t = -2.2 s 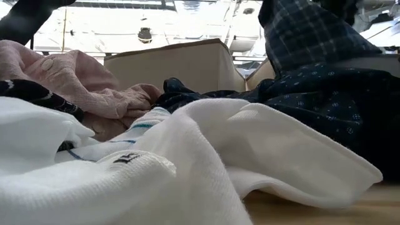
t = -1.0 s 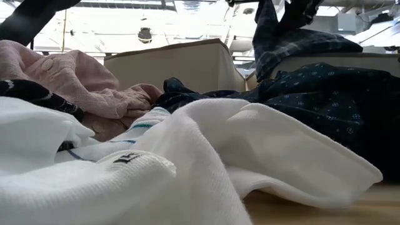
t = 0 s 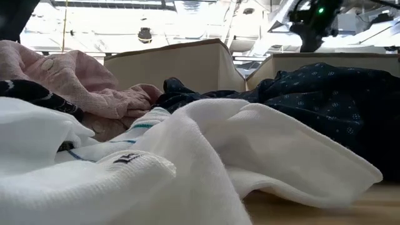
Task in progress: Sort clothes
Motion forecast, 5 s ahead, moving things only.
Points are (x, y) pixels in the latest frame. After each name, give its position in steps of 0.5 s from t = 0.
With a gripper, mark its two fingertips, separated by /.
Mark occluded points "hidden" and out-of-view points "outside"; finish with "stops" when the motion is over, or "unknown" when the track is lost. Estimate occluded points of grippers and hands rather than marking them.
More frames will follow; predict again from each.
pink garment: (74, 94) (74, 94) (74, 94) (74, 94) (74, 94) (74, 94) (74, 94) (75, 97) (79, 103) (83, 108) (89, 93)
left gripper: outside outside outside outside outside outside outside (104, 58)/(122, 45) (85, 92)/(113, 83) (86, 109)/(108, 105) (88, 69)/(97, 67)
right gripper: (300, 59)/(309, 61) (291, 81)/(302, 82) (299, 93)/(310, 93) (304, 89)/(317, 89) (298, 74)/(315, 74) (290, 51)/(312, 55) (282, 28)/(309, 35) (274, 15)/(304, 25) (268, 19)/(296, 28) (265, 19)/(293, 28) (265, 12)/(293, 23)

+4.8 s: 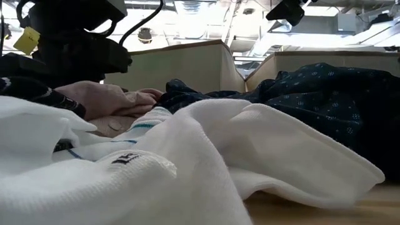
pink garment: (86, 109) (94, 67) (108, 56) (122, 44) (127, 31) (157, 30) (193, 31) (227, 29) (251, 31) (260, 37) (269, 43)
left gripper: (94, 109)/(103, 108) (78, 9)/(88, 7) outside outside outside outside outside outside outside outside (245, 44)/(251, 39)
right gripper: (266, 18)/(294, 26) (264, 3)/(291, 17) (224, 4)/(244, 13) (184, 5)/(197, 9) (164, 3)/(176, 7) outside outside outside outside outside (306, 59)/(319, 63)

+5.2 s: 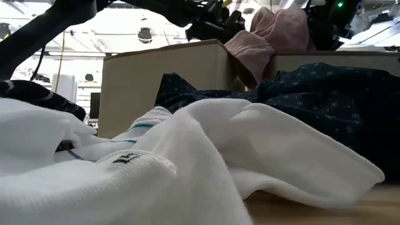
pink garment: (273, 45) (273, 44) (273, 44) (275, 42) (277, 43) (274, 53) (274, 61) (278, 64) (274, 72) hidden hidden
left gripper: (245, 44)/(251, 39) (226, 43)/(233, 36) (206, 43)/(214, 33) (200, 51)/(210, 46) (204, 53)/(214, 48) (209, 51)/(219, 44) (206, 48)/(215, 41) (202, 46)/(210, 41) (203, 44)/(210, 40) stops
right gripper: (306, 59)/(319, 63) (305, 57)/(316, 59) (303, 55)/(314, 55) (291, 29)/(301, 32) (267, 17)/(276, 20) (248, 42)/(257, 44) (255, 54)/(265, 56) (282, 55)/(293, 58) (303, 77)/(314, 77) (308, 77)/(319, 77) (313, 78)/(325, 78)

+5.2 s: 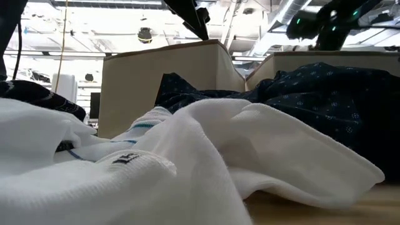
right gripper: (316, 78)/(328, 78) (277, 72)/(290, 75) (266, 72)/(279, 76) (281, 75)/(293, 78) (294, 77)/(307, 79) (297, 74)/(310, 77) (299, 72)/(314, 75) (297, 61)/(319, 65) (291, 42)/(325, 48) (299, 17)/(327, 34) (309, 7)/(327, 30)

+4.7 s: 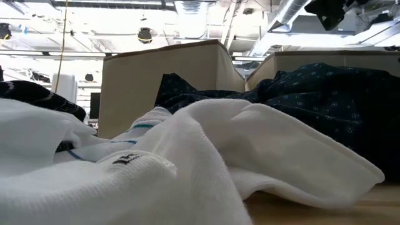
navy dotted shirt: (291, 109) (291, 109) (291, 109) (291, 109) (291, 109) (290, 110) (288, 113) (284, 117) (279, 117) (268, 108) (253, 74)
left gripper: outside outside outside outside (123, 23)/(141, 9) (123, 20)/(132, 5) (130, 30)/(143, 8) stops
right gripper: (304, 8)/(327, 31) (311, 7)/(327, 29) (295, 17)/(314, 39) (275, 39)/(301, 54) (262, 62)/(292, 68) (251, 73)/(283, 78) (250, 103)/(280, 109) (262, 123)/(282, 128) (264, 123)/(276, 126) (257, 102)/(269, 105) (247, 34)/(259, 38)

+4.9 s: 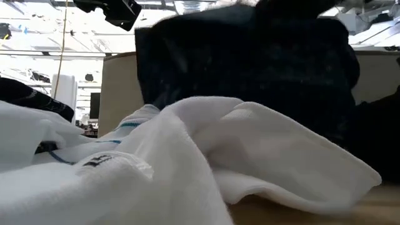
navy dotted shirt: (251, 76) (259, 63) (280, 57) (292, 53) (291, 53) (295, 53) (305, 54) (317, 55) (322, 61) (291, 63) (291, 66)
left gripper: (128, 31)/(141, 8) (131, 28)/(143, 5) (152, 32)/(167, 6) (183, 33)/(197, 8) (231, 29)/(235, 9) (266, 23)/(268, 13) outside outside outside outside outside
right gripper: (247, 34)/(259, 38) outside outside outside outside outside outside outside outside (262, 6)/(274, 9) (275, 44)/(286, 46)

